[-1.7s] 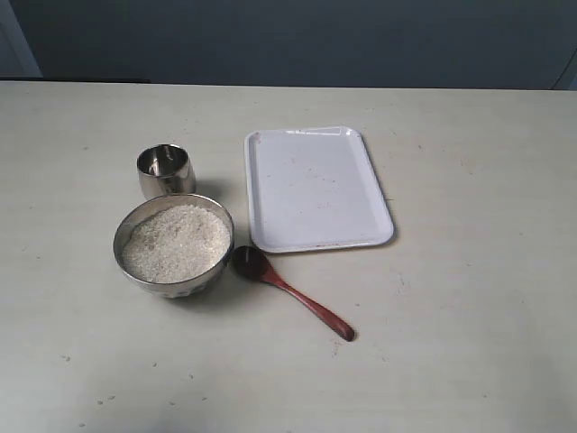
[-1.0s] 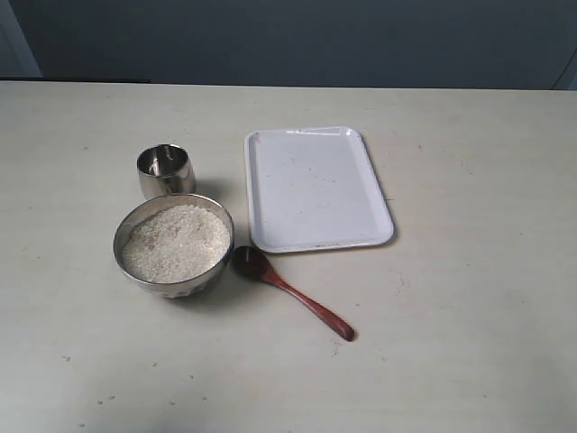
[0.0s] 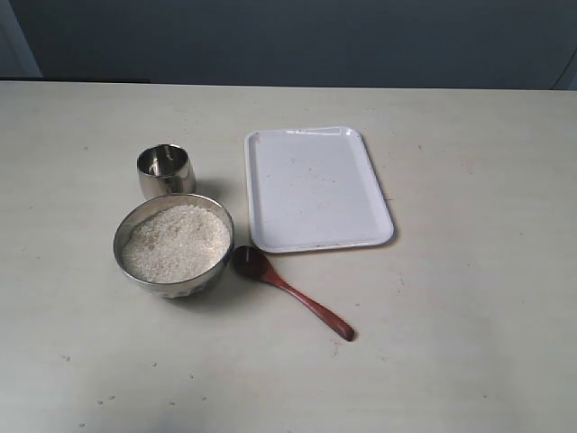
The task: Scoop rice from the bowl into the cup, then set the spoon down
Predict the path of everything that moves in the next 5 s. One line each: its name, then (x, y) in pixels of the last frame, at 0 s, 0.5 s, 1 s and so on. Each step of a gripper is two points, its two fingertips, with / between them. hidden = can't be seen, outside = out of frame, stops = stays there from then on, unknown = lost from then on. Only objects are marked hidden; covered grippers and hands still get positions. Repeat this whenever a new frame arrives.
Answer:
red-brown wooden spoon: (291, 290) (291, 290) (291, 290) (291, 290) (291, 290) (292, 290) (306, 297) (289, 233) (266, 166) hidden hidden
robot's right gripper: outside (564, 58)/(565, 57) (385, 258)/(385, 258) (327, 306)/(356, 282) (319, 329)/(348, 306) (313, 353)/(340, 326) (346, 354)/(356, 342) (364, 276)/(374, 262) (316, 209)/(320, 191) (299, 209)/(298, 191) (301, 207)/(300, 190)

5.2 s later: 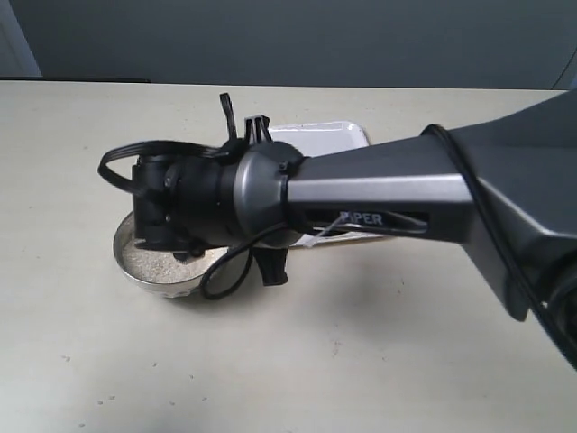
red-brown wooden spoon: hidden hidden hidden hidden (231, 225) (230, 227) hidden (198, 213) (209, 169) (210, 139) (205, 146)
steel bowl of rice: (174, 244) (174, 244) (174, 244) (174, 244) (178, 243) (180, 241) (162, 246) stops
robot's right gripper: (297, 214)/(295, 197) (292, 228)/(289, 211) (286, 246)/(283, 229) (286, 233)/(282, 216) (285, 215)/(280, 199) (286, 222)/(280, 206) (254, 237)/(250, 220) (271, 211)/(268, 194) (287, 197)/(287, 181) (265, 163)/(268, 148) (258, 169)/(260, 155)

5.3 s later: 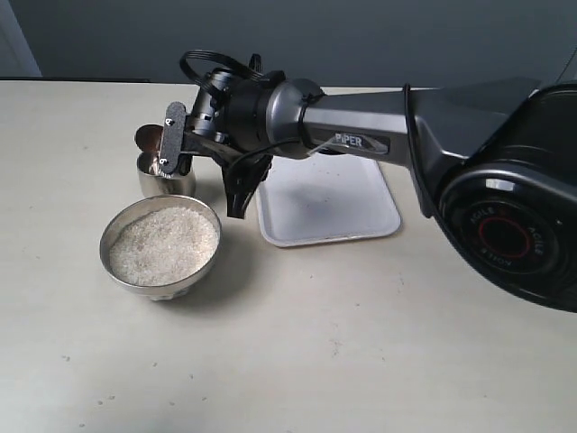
red-brown wooden spoon: (202, 151) (191, 142) (191, 137) (219, 135) (284, 129) (316, 141) (315, 159) (314, 177) stops
robot's right gripper: (254, 174)/(257, 160) (244, 157)/(246, 143) (244, 148)/(245, 133) (265, 161)/(268, 147) (330, 157)/(338, 145) (345, 188)/(354, 179) (343, 214)/(351, 205) (342, 226)/(366, 205) (375, 148)/(375, 148) (432, 105)/(432, 105) (575, 131)/(575, 131)

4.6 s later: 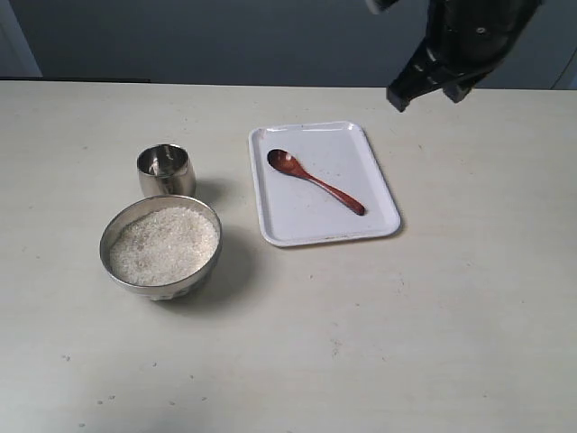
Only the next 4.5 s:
robot's right gripper: (455, 99)/(455, 99) outside outside outside outside outside stops

